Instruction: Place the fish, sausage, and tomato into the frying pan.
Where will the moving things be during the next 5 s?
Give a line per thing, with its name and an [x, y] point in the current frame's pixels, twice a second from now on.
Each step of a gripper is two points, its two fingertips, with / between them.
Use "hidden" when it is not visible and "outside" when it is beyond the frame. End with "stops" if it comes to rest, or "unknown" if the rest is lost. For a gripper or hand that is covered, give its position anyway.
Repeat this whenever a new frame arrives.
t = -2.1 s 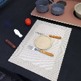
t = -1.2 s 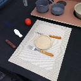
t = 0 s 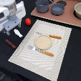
brown sausage: [11, 44] [11, 44] [11, 44] [11, 44] [12, 44] [18, 38] [28, 27] [36, 18] [43, 11] [49, 4] [53, 2]
gripper: [9, 31]/[18, 25] [5, 39]/[15, 32] [5, 43]/[15, 37] [7, 44]/[14, 40] [10, 43]/[12, 42] [16, 39]/[18, 38] [27, 27]/[29, 25] [36, 13]/[38, 11] [43, 6]/[45, 5] [48, 4]/[49, 3] [52, 1]/[54, 0]

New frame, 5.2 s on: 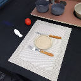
brown sausage: [55, 1] [57, 3] [60, 5] [57, 10] stops
gripper: [54, 1]/outside [57, 2]/[58, 1] [59, 5]/[61, 4] [58, 5]/[62, 2] outside outside [44, 4]/[53, 1] [37, 12]/[47, 9] [29, 18]/[40, 16] [23, 23]/[33, 21] [17, 27]/[27, 25]

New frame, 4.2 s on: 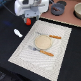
white toy fish: [18, 33] [18, 33] [18, 33] [18, 33] [18, 33] [18, 33] [19, 33] [24, 27] [29, 21] hidden hidden
gripper: [26, 20]/[37, 18] [20, 25]/[31, 23] [14, 28]/[25, 26] [12, 30]/[22, 27] [13, 33]/[22, 28] [14, 34]/[22, 29] [16, 33]/[20, 31] [18, 32]/[21, 30] [26, 22]/[29, 20] [36, 9]/[39, 7] outside

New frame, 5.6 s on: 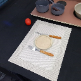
white toy fish: hidden [62, 1] [61, 5] [60, 8] [59, 9] stops
gripper: outside [60, 0]/outside [60, 5]/[61, 3] [60, 5]/[63, 0] outside outside outside outside [37, 2]/[47, 1] [32, 8]/[43, 8] [26, 17]/[36, 17]

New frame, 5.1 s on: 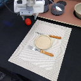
red tomato: [28, 22] [28, 22] [28, 22] [28, 22] [29, 22] [34, 17] [41, 10] [50, 1] [55, 0] [59, 2] [59, 5]
gripper: [24, 18]/[35, 18] [23, 20]/[33, 19] [24, 22]/[33, 22] [24, 23]/[33, 23] [27, 23]/[32, 23] [31, 19]/[37, 18] [38, 11]/[44, 9] [47, 1]/outside [53, 1]/outside [56, 4]/[62, 1] [57, 7]/[62, 5]

